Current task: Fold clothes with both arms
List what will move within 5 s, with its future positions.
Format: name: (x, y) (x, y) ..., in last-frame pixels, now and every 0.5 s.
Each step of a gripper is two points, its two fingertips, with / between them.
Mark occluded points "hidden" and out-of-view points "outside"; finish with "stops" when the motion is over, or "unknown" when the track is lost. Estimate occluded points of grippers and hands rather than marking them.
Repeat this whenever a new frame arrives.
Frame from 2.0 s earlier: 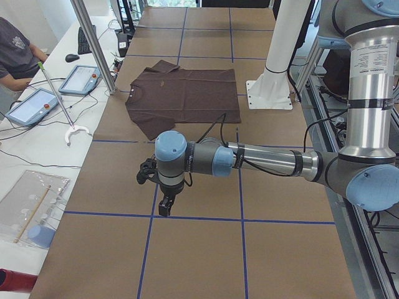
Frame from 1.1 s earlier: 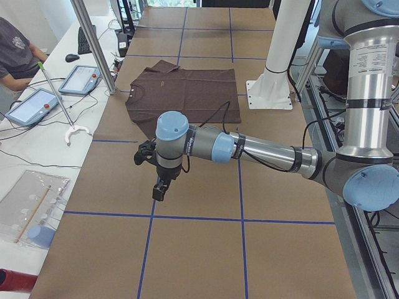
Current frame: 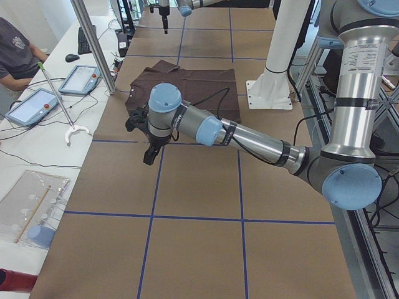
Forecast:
robot's left gripper: (151, 162)/(162, 144) (142, 164)/(155, 148) (138, 163)/(151, 148) (137, 163)/(150, 147) (137, 164)/(150, 148) (137, 164)/(150, 147) (137, 163)/(150, 147) (137, 163)/(149, 147) (136, 163)/(149, 147) (135, 162)/(148, 146) (134, 161)/(147, 145)
robot's right gripper: (167, 35)/(165, 30) (160, 54)/(160, 48) (161, 61)/(161, 55) (164, 64)/(164, 57) (164, 65)/(164, 59) (164, 65)/(164, 61) (162, 64)/(162, 63) (156, 64)/(156, 63) (155, 71)/(155, 71) (156, 78)/(156, 76) (157, 80)/(157, 74)

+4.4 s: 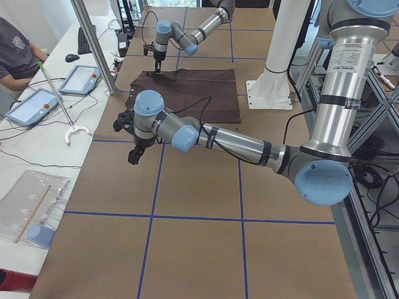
robot's left gripper: (136, 162)/(148, 146) (135, 162)/(148, 146) (136, 148)/(145, 132) (144, 138)/(148, 124) (146, 138)/(148, 125) (148, 141)/(149, 128) (149, 142)/(150, 130) (150, 142)/(151, 130) (150, 141)/(150, 133) (150, 135)/(150, 135) (150, 120)/(150, 120)
robot's right gripper: (156, 77)/(156, 76) (156, 80)/(157, 74) (161, 76)/(163, 70) (172, 62)/(175, 55) (176, 60)/(178, 53) stops

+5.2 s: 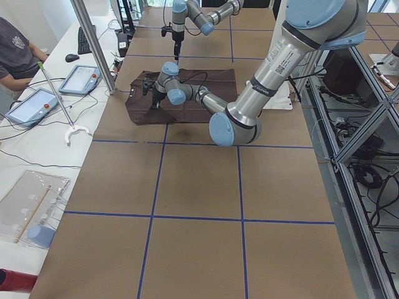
robot's left gripper: (152, 110)/(152, 110) (154, 101)/(154, 101) (155, 101)/(155, 96) (165, 106)/(164, 94) (179, 109)/(179, 97) (185, 109)/(184, 97) (185, 109)/(185, 97) (185, 109)/(185, 97) (185, 109)/(185, 97) (186, 109)/(185, 97) (195, 112)/(193, 100)
robot's right gripper: (177, 61)/(178, 54) (177, 61)/(178, 54) (177, 60)/(179, 54) (188, 59)/(190, 54) (215, 67)/(217, 62) (229, 72)/(230, 66) (231, 73)/(233, 67) (231, 73)/(233, 68) (232, 73)/(233, 69) (232, 71)/(232, 71) (231, 69)/(231, 69)

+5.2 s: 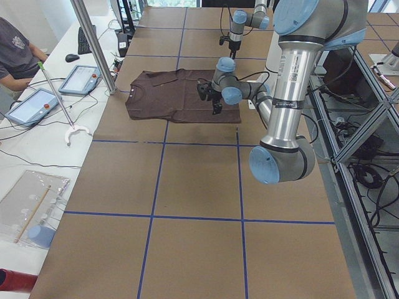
dark brown T-shirt: (184, 96) (184, 96) (184, 95) (185, 95) (186, 95) (186, 95) (190, 93) (195, 91) (196, 91) (191, 91) (186, 92)
robot's left gripper: (211, 114)/(206, 101) (237, 119)/(230, 108) (242, 124)/(235, 115) (240, 125)/(235, 118) (238, 123)/(237, 121) (238, 116)/(238, 116) (242, 100)/(241, 99) (255, 89)/(254, 88) (244, 85)/(243, 85) (209, 88)/(209, 87) (185, 98)/(185, 98)
robot's right gripper: (230, 68)/(231, 68) (230, 67)/(230, 67) (230, 67)/(230, 67) (229, 66)/(229, 66) (229, 66)/(229, 66) (230, 64)/(230, 63) (240, 55)/(240, 55) (246, 49)/(246, 49) (226, 48)/(227, 48) (200, 52)/(201, 52) (184, 52)/(184, 52)

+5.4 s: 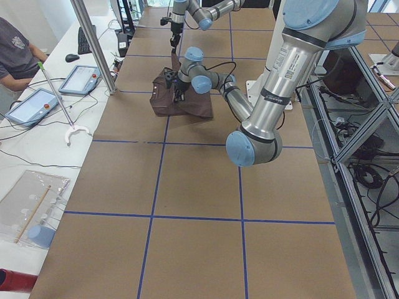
dark brown T-shirt: (183, 92) (181, 92) (179, 93) (179, 93) (179, 93) (179, 93) (182, 92) (189, 88) (197, 84) (202, 83) (206, 82)
robot's left gripper: (175, 102)/(175, 102) (166, 106)/(166, 105) (160, 105)/(160, 104) (159, 108)/(158, 104) (160, 108)/(156, 96) (160, 102)/(157, 89) (161, 100)/(157, 88) (161, 100)/(157, 87) (161, 100)/(158, 87) (163, 96)/(160, 83) (186, 99)/(181, 87)
robot's right gripper: (174, 53)/(174, 53) (166, 53)/(166, 53) (163, 55)/(163, 55) (162, 57)/(163, 56) (163, 56)/(168, 53) (186, 60)/(190, 56) (197, 68)/(199, 63) (200, 68)/(201, 67) (221, 64)/(221, 64) (248, 64)/(247, 63) (238, 60)/(237, 57)

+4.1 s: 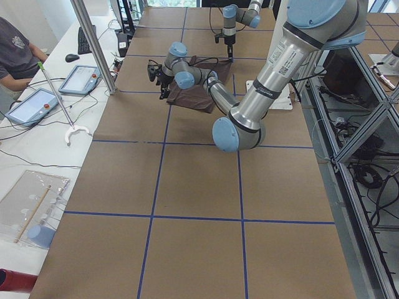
dark brown T-shirt: (199, 83) (203, 83) (207, 82) (211, 81) (211, 81) (211, 81) (210, 81) (206, 84) (201, 88) (193, 91) (186, 94)
robot's left gripper: (161, 99)/(158, 87) (165, 95)/(162, 82) (192, 101)/(187, 89) (214, 105)/(207, 96) (218, 106)/(212, 98) (217, 106)/(212, 100) (212, 104)/(212, 103) (202, 104)/(201, 104) (172, 107)/(172, 107) (150, 104)/(150, 103) (144, 107)/(144, 98)
robot's right gripper: (228, 63)/(228, 63) (249, 64)/(248, 63) (233, 58)/(232, 54) (217, 49)/(217, 47) (214, 48)/(214, 46) (213, 48)/(214, 46) (213, 48)/(214, 46) (212, 48)/(213, 46) (210, 48)/(211, 46) (208, 50)/(209, 48) (207, 54)/(208, 52)

